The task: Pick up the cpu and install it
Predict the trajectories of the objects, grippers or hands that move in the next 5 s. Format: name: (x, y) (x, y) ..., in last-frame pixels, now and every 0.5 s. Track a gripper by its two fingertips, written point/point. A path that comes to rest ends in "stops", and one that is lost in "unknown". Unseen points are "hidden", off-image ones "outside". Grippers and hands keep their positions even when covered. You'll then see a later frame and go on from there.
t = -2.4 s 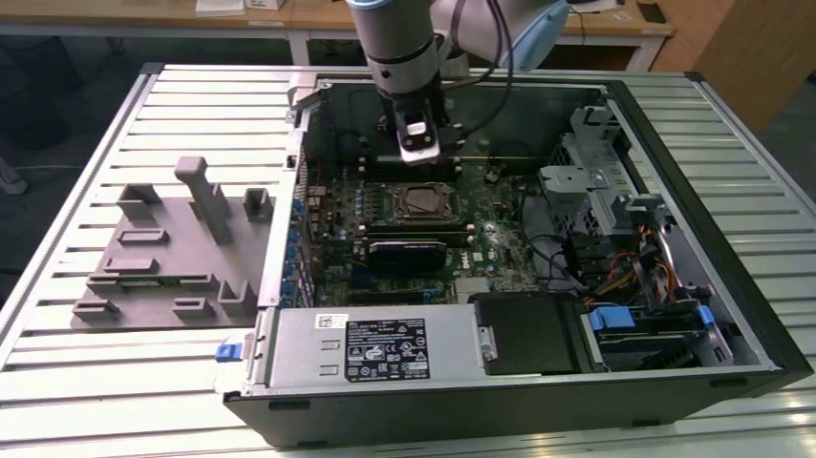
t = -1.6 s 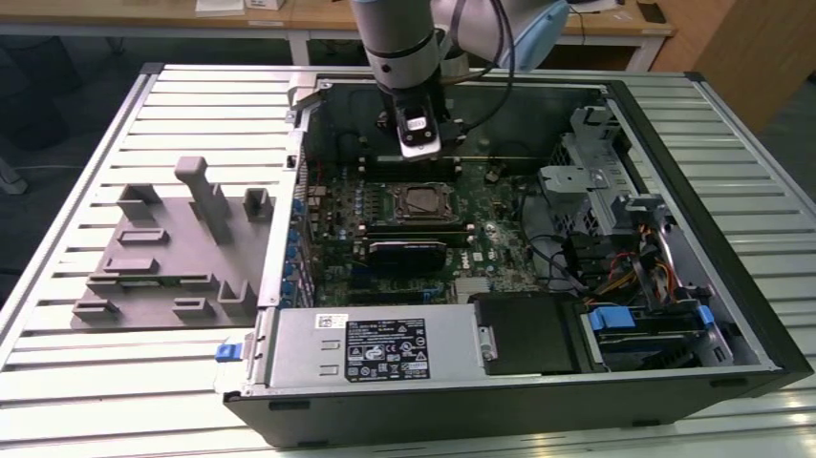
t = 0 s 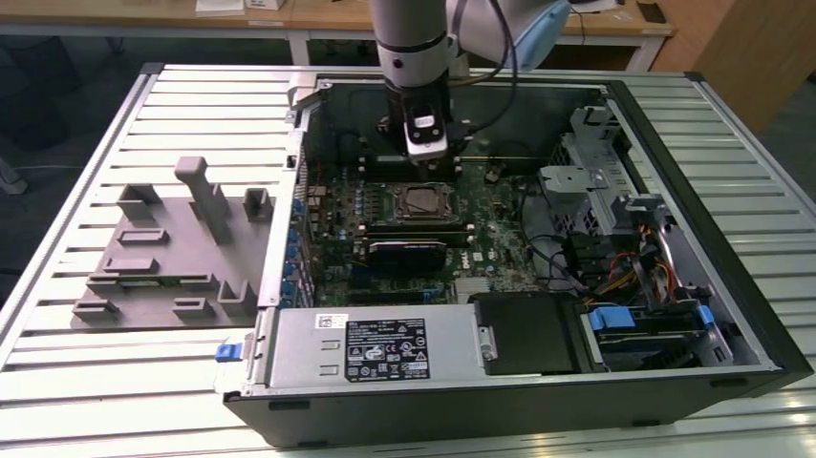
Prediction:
gripper: (428, 176)/(427, 176) (430, 180)/(430, 180) (430, 184)/(430, 184) (429, 190)/(429, 189) (427, 195)/(426, 195) (425, 200)/(425, 200) (425, 200)/(425, 200) (425, 198)/(425, 198) (426, 192)/(426, 192) stops

